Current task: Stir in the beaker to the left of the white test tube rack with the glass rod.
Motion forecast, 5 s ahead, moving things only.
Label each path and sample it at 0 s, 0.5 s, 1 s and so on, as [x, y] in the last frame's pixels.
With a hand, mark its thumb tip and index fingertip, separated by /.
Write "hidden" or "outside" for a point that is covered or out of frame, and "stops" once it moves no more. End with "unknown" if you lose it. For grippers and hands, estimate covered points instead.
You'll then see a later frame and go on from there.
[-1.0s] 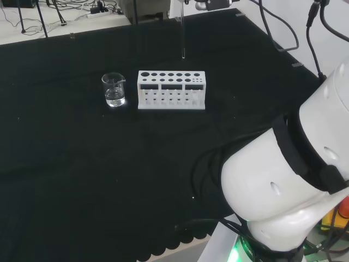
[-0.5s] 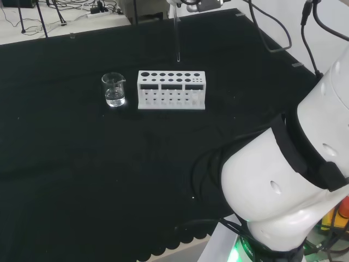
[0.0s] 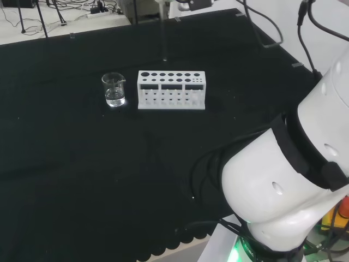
glass rod: [163, 29] [135, 30] [123, 35] [112, 39] [103, 45] [106, 55] [109, 63] [107, 66] [117, 64] [110, 66] [107, 66]
five-fingered robot hand: [163, 0]/[159, 0] [135, 1]/[131, 1] [123, 5]/[118, 6] [110, 10]/[106, 11] [102, 16]/[97, 16] [105, 27]/[101, 27] [108, 36]/[104, 38] [107, 40]/[103, 41] [116, 37]/[113, 39] [110, 40]/[106, 42] [106, 40]/[102, 41]

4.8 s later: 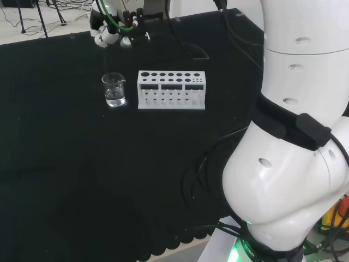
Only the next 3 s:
glass rod: [105, 67] [110, 64] [112, 67] [103, 65] [116, 68] [110, 67] [107, 64]
five-fingered robot hand: [105, 41]/[100, 43] [109, 38]/[105, 40] [112, 41]/[107, 43] [101, 38]/[97, 40] [116, 41]/[111, 43] [109, 41]/[104, 43] [106, 38]/[102, 39]

